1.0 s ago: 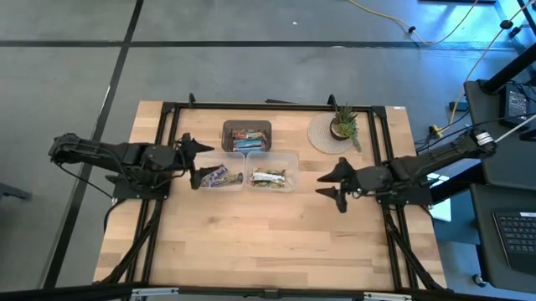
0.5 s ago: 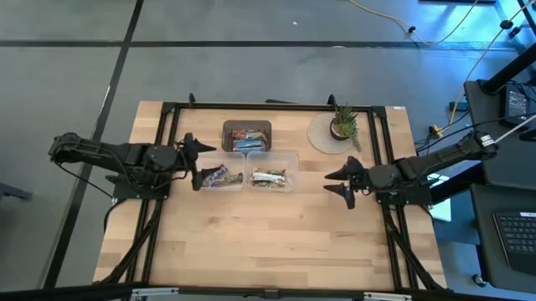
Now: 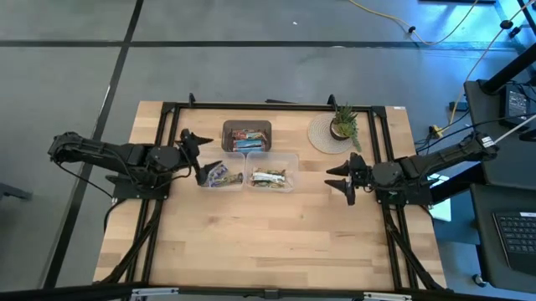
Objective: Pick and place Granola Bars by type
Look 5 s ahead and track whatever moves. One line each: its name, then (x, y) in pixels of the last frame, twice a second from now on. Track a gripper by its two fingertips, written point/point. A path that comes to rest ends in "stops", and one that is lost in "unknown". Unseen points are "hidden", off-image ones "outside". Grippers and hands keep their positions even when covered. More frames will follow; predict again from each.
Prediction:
robot's left gripper: (214, 142)/(222, 161) (218, 147)/(224, 167) (213, 149)/(217, 161) (202, 145)/(205, 153) (194, 141)/(197, 149) (202, 148)/(205, 155) (207, 151)/(210, 158) (206, 148)/(209, 156) (207, 152)/(208, 152) stops
robot's right gripper: (325, 182)/(326, 172) (324, 177)/(326, 168) (325, 177)/(328, 168) (331, 171)/(333, 162) (335, 170)/(336, 161) stops

